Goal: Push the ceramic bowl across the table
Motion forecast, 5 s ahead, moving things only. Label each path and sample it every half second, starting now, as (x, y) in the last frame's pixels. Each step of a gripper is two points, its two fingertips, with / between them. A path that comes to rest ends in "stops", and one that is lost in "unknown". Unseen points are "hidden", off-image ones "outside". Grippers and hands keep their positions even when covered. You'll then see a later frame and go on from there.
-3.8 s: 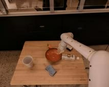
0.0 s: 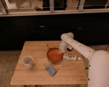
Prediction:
red-brown ceramic bowl: (55, 55) (55, 55) (55, 55) (56, 54) (57, 54) (58, 53) (58, 53) (59, 53) (60, 53) (60, 52) (61, 52)
white labeled bottle: (71, 57) (72, 57) (72, 57) (72, 57) (73, 58) (74, 58) (75, 58) (75, 58) (76, 58) (76, 58) (77, 59)
orange carrot: (51, 48) (51, 48) (51, 48) (52, 47) (52, 47) (52, 47) (51, 46) (51, 46) (51, 45) (51, 45) (51, 44)
robot's right gripper: (60, 54)/(59, 53) (60, 53)/(60, 53) (60, 54)/(60, 53) (60, 54)/(60, 54) (62, 55)/(62, 54) (64, 56)/(63, 55) (64, 56)/(64, 55) (65, 56)/(65, 56) (64, 55)/(64, 55) stops

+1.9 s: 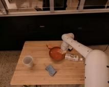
red-brown ceramic bowl: (57, 54) (58, 54) (58, 53) (59, 53) (59, 53) (60, 52) (61, 52) (61, 52) (62, 52) (63, 52) (65, 53)
white labeled bottle: (73, 58) (74, 58) (74, 58) (75, 58) (76, 58) (76, 58) (77, 59) (77, 59) (78, 59) (79, 59) (80, 60)
orange carrot: (52, 47) (52, 47) (51, 46) (51, 46) (51, 45) (51, 45) stops
robot's right gripper: (62, 55)/(61, 54) (63, 55)/(63, 55) (64, 56)/(64, 55) (65, 56)/(65, 56) (65, 56)/(65, 55) (64, 55)/(64, 55) (64, 55)/(64, 54) (65, 55)/(65, 55) (66, 55)/(66, 55) (67, 56)/(67, 55) (68, 56)/(68, 56)

